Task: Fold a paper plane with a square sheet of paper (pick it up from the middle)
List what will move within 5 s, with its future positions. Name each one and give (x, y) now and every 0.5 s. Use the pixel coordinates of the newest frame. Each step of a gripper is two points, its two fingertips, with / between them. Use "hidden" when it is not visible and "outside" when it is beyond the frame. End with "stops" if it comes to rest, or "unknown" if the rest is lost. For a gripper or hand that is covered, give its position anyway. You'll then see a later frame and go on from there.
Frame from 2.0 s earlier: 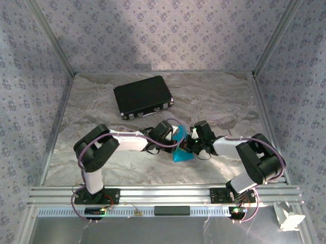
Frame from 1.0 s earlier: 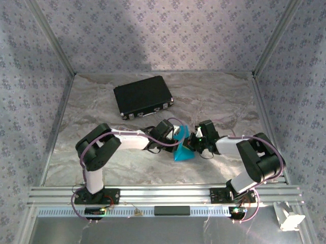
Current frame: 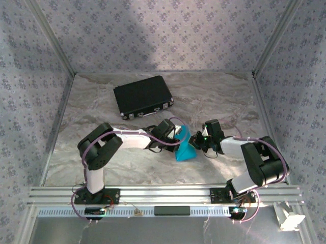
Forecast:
robot's left gripper: (178, 147)/(178, 147) (178, 147)/(178, 147) (178, 147)/(178, 147) (178, 147)/(178, 147) (173, 141)/(178, 142) (184, 150)/(185, 150) (184, 153)/(184, 153) (182, 154)/(183, 154) (181, 155)/(181, 155) (180, 156)/(180, 156) (179, 157)/(180, 157)
robot's right gripper: (189, 142)/(189, 142) (196, 139)/(196, 139) (184, 142)/(184, 142) (185, 146)/(185, 146) stops

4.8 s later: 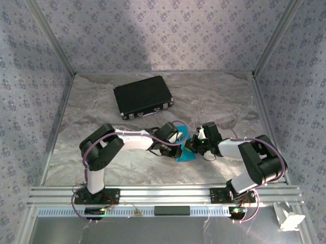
robot's left gripper: (180, 157)/(180, 157) (179, 158)/(179, 158) (176, 161)/(176, 162) (175, 158)/(175, 158) (180, 154)/(181, 154) (177, 159)/(177, 159) (178, 157)/(179, 158) (181, 158)/(182, 158) (176, 162)/(177, 162) (177, 158)/(178, 158) (182, 150)/(182, 150)

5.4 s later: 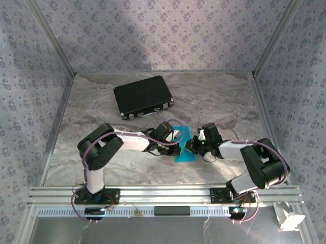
robot's right gripper: (185, 147)/(185, 147) (183, 148)/(183, 148) (182, 151)/(182, 152) (185, 145)/(186, 145) (192, 140)/(192, 140) (185, 143)/(186, 143) (185, 143)/(185, 143) (185, 143)/(185, 143) (184, 143)/(184, 143) (184, 147)/(184, 147) (184, 147)/(184, 147)

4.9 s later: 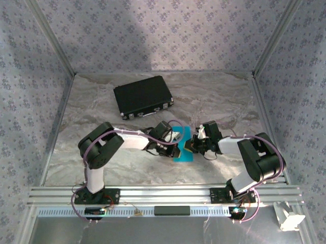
robot's left gripper: (179, 157)/(179, 157) (175, 160)/(175, 160) (176, 157)/(177, 157) (176, 157)/(176, 157) (177, 157)/(177, 157) (177, 150)/(179, 150) (177, 145)/(177, 145) stops
robot's right gripper: (184, 147)/(184, 147) (184, 147)/(184, 147) (184, 147)/(184, 147) (181, 148)/(181, 148) (189, 142)/(189, 142) (195, 133)/(198, 135) (194, 150)/(198, 153) (188, 155)/(192, 159) (186, 151)/(191, 155) stops

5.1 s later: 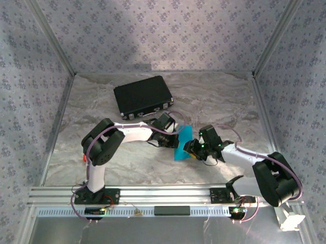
blue folded paper: (183, 142) (183, 141) (183, 142) (183, 142) (186, 137) (190, 133) (195, 136) (199, 138) (183, 142) (179, 143) (177, 144)
robot's left gripper: (177, 147)/(177, 147) (177, 147)/(177, 147) (177, 147)/(177, 147) (177, 147)/(178, 147) (172, 138)/(177, 138) (160, 132)/(166, 132) (148, 132)/(159, 133) (137, 130)/(154, 129) (123, 130)/(140, 127) (121, 132)/(138, 128) (149, 138)/(157, 136)
robot's right gripper: (184, 149)/(190, 153) (185, 142)/(190, 146) (186, 139)/(189, 142) (188, 141)/(188, 141) (190, 136)/(190, 136) (193, 132)/(194, 132) (197, 135)/(198, 135) (199, 137)/(200, 137) (189, 135)/(189, 135) (164, 142)/(171, 140) (184, 142)/(184, 142)

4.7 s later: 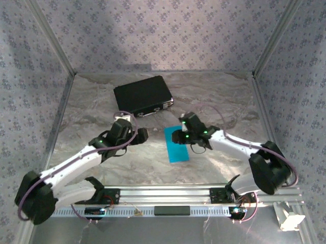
robot's left gripper: (131, 135)/(145, 133) (155, 141)/(162, 139) (162, 145)/(169, 143) (166, 146)/(172, 144) (167, 146)/(171, 144) (170, 146)/(174, 145) (170, 145)/(174, 144) (172, 144)/(172, 144) (169, 141)/(169, 141) stops
robot's right gripper: (173, 138)/(179, 138) (181, 143)/(182, 143) (184, 145)/(184, 145) (184, 145)/(184, 145) (184, 145)/(184, 145) (184, 145)/(184, 145) (184, 145)/(184, 145) (183, 144)/(186, 146) (174, 148)/(180, 145) (167, 162)/(173, 153) (171, 153)/(174, 150)

